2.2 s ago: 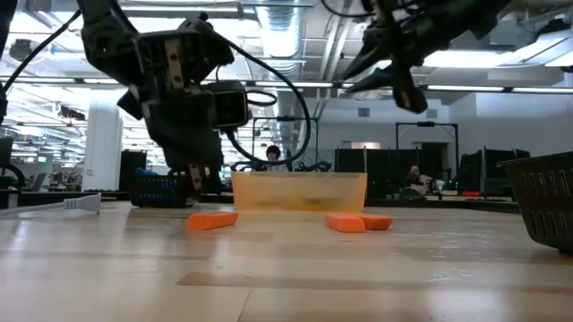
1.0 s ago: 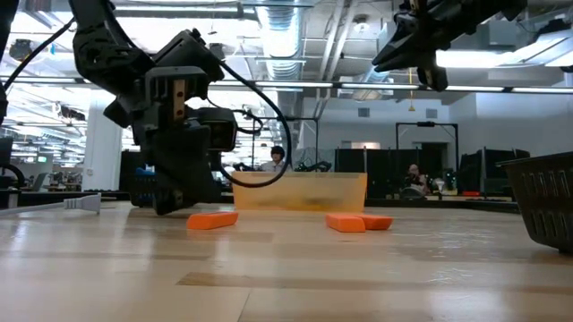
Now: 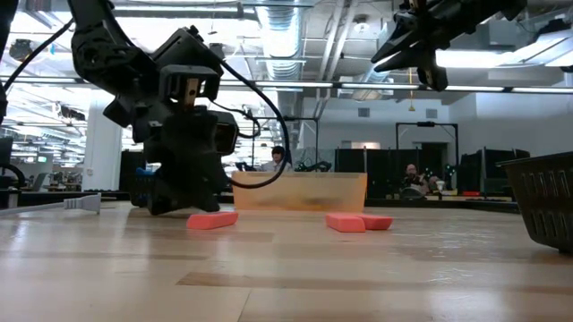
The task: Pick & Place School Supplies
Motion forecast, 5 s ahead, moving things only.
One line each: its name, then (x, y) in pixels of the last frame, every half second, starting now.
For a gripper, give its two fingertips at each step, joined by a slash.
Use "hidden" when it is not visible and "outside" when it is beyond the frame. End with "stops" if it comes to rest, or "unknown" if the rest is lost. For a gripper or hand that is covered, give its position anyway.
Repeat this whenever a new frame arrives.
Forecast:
robot's left gripper: (212, 212)/(219, 187) (219, 199)/(225, 181) (207, 221)/(213, 202) (207, 223)/(214, 205) (207, 226)/(213, 209) (208, 227)/(214, 210) (215, 230)/(221, 216) (195, 237)/(200, 225) (197, 231)/(204, 218) (193, 231)/(200, 217) (185, 233)/(191, 218)

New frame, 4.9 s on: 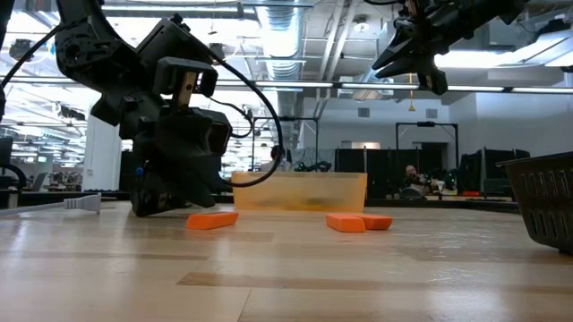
robot's left gripper: (185, 232)/(191, 217) (188, 233)/(194, 219) (187, 239)/(193, 226) (185, 242)/(189, 234) (180, 243)/(185, 234) (177, 242)/(181, 232) (183, 240)/(187, 230) (234, 167)/(239, 158) (260, 53)/(260, 51) (239, 155)/(239, 155) (241, 178)/(241, 178)
robot's right gripper: (372, 71)/(375, 77) (370, 71)/(373, 77) (370, 71)/(373, 77) (370, 71)/(373, 77) (371, 69)/(373, 75) (371, 67)/(373, 73) (371, 67)/(373, 73) (357, 45)/(359, 51) (355, 40)/(356, 46) stops

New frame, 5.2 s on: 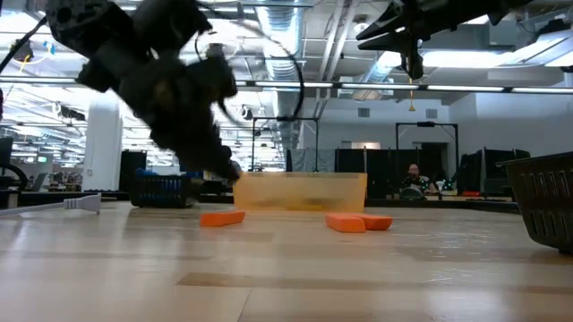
pink eraser: (222, 218) (214, 214) (219, 214) (231, 217) (234, 217) (233, 217) (221, 217) stops
robot's left gripper: (241, 173)/(241, 173) (210, 227)/(210, 227) (181, 240)/(181, 240) (228, 173)/(228, 173) (239, 194)/(239, 194) (224, 208)/(224, 208) (194, 229)/(194, 229) (218, 186)/(218, 186) (210, 214)/(210, 214) (221, 201)/(221, 201) (216, 213)/(216, 213)

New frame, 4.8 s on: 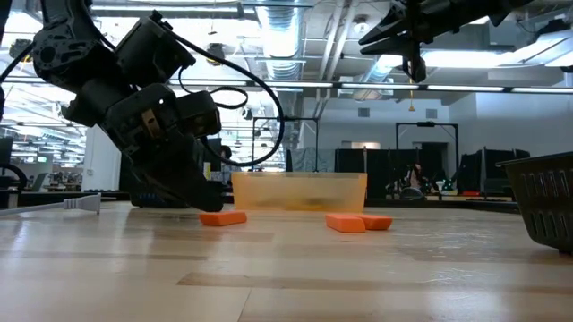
pink eraser: (223, 218) (224, 215) (231, 216) (235, 218) (235, 218) (236, 216) (240, 214) (247, 219) (247, 219) (246, 217) (245, 214)
robot's left gripper: (216, 212)/(216, 212) (203, 225)/(203, 225) (185, 237)/(185, 237) (246, 178)/(246, 178) (234, 215)/(234, 215) (213, 231)/(213, 231) (198, 241)/(198, 241) (225, 206)/(225, 206) (253, 176)/(253, 176) (245, 214)/(245, 214) (210, 238)/(210, 238)

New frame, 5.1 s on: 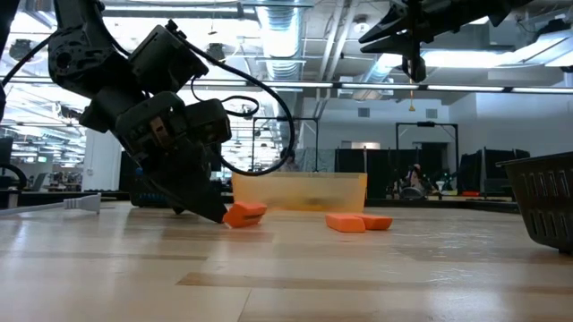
pink eraser: (244, 214) (255, 220) (255, 220) (255, 220) (249, 218) (244, 216) stops
robot's left gripper: (210, 237)/(210, 237) (237, 194)/(237, 194) (246, 189)/(246, 189) (259, 203)/(259, 203) (226, 227)/(226, 227) (215, 236)/(215, 236) (218, 136)/(218, 136) (218, 106)/(210, 93) (202, 113)/(198, 102) (199, 111)/(195, 102) (195, 115)/(190, 107)
robot's right gripper: (358, 45)/(359, 51) (358, 44)/(359, 51) (358, 43)/(359, 50) (358, 44)/(359, 51) (358, 45)/(359, 51) (358, 45)/(359, 51) (359, 43)/(360, 50) (358, 42)/(359, 50) (328, 70)/(337, 80) (265, 62)/(284, 70) (222, 113)/(245, 120)

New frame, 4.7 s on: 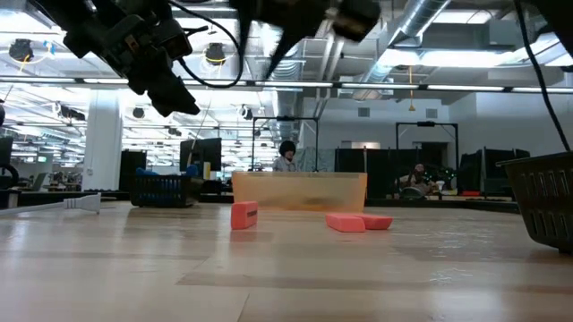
pink eraser: (244, 216) (244, 216) (244, 216) (244, 216) (244, 216) (244, 216) (244, 216) (239, 214) (272, 169) (406, 93) (562, 11)
robot's left gripper: (198, 112)/(193, 104) (192, 117)/(186, 110) (192, 119)/(186, 112) (189, 121)/(183, 115) (187, 123)/(181, 117) (187, 124)/(181, 117) (185, 126)/(179, 120) (186, 127)/(179, 121) (187, 129)/(182, 124) stops
robot's right gripper: (243, 77)/(264, 84) (211, 112)/(241, 122) (226, 137)/(275, 147) (212, 183)/(260, 192) (218, 193)/(266, 201) (226, 204)/(271, 209) (222, 216)/(264, 221) (241, 218)/(246, 218) (251, 176)/(254, 176) (350, 67)/(353, 68) outside

